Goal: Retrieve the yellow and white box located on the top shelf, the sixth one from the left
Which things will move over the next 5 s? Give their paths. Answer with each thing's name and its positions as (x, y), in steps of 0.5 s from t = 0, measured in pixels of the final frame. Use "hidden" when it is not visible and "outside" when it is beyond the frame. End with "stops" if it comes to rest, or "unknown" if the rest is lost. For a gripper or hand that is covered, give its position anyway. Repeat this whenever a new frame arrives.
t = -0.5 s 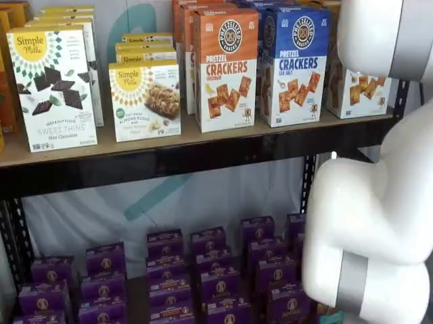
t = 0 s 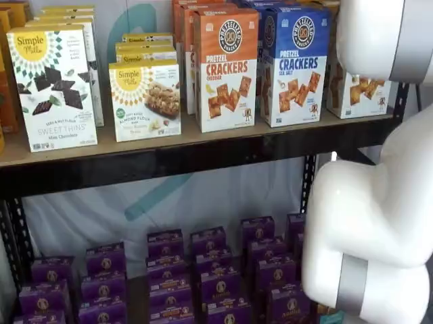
yellow and white pretzel cracker box: (363, 60) (363, 60) (363, 60) (363, 60) (363, 60) (364, 60) (365, 61) (366, 61) (368, 60) (378, 62) (381, 80)

